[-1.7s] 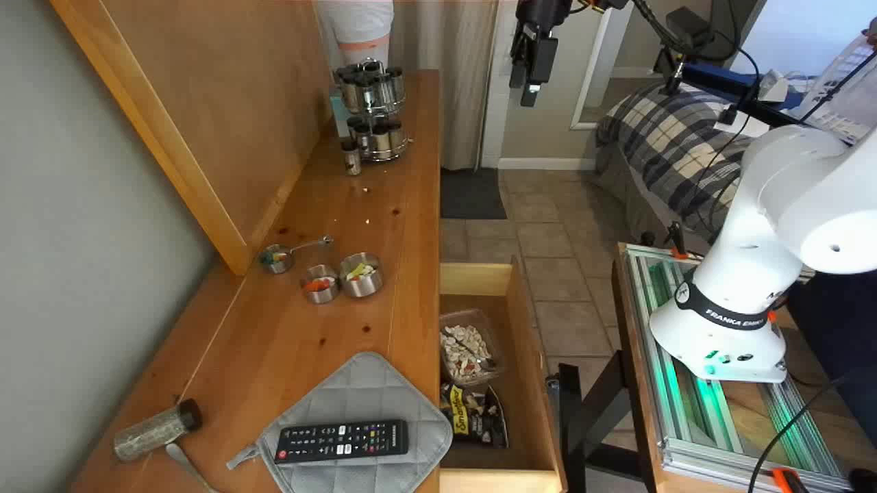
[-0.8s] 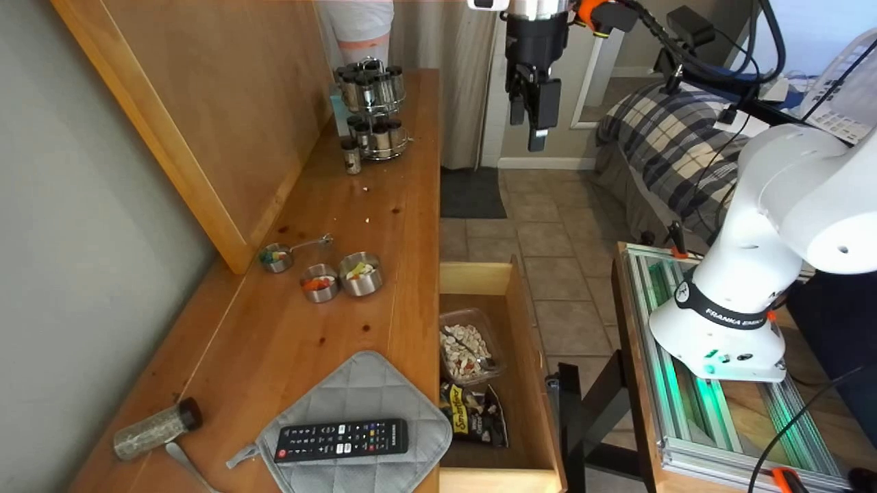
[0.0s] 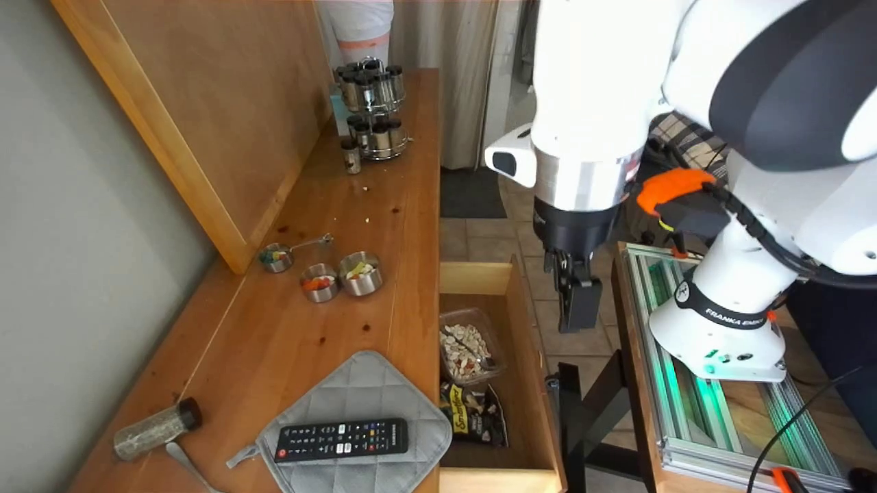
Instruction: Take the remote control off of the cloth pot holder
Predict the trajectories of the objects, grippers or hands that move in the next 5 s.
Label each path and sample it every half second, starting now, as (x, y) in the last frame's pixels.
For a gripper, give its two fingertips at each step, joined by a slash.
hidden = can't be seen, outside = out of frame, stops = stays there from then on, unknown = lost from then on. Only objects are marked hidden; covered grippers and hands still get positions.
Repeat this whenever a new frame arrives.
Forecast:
gripper: (551, 269)/(564, 323) (524, 329)/(540, 390) (522, 330)/(537, 391) (522, 330)/(537, 391) (515, 341)/(527, 403) (478, 368)/(479, 433) (426, 380)/(419, 444) (387, 398)/(372, 465) (360, 412)/(337, 481) (352, 419)/(333, 471) (347, 420)/(334, 454)

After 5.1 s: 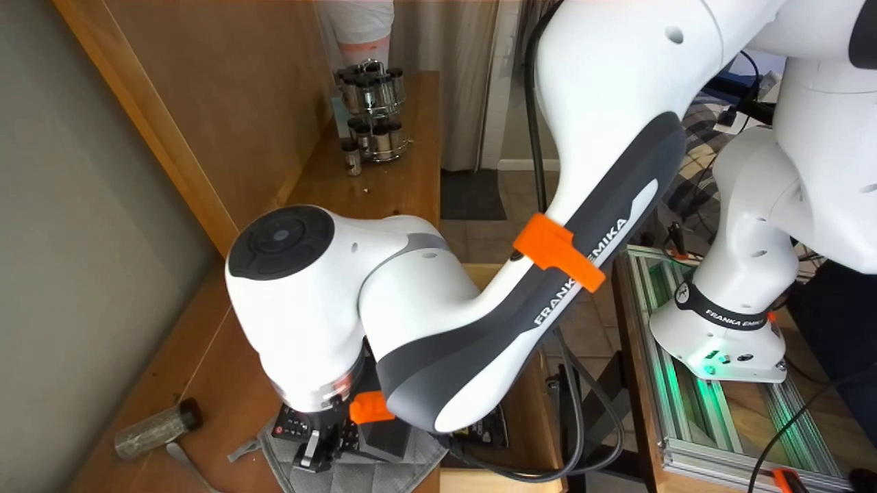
black remote control: (337, 435) (338, 346) (366, 229) (369, 206) (372, 192) (370, 192) (363, 195) stops
gripper: (345, 416)/(333, 449) (346, 332)/(331, 358) (372, 221)/(361, 240) (378, 185)/(370, 202) (378, 186)/(369, 203) (377, 186)/(370, 201) (368, 193)/(363, 205) (365, 189)/(362, 199) (365, 195)/(363, 205) (358, 184)/(354, 200) (353, 152)/(342, 173)

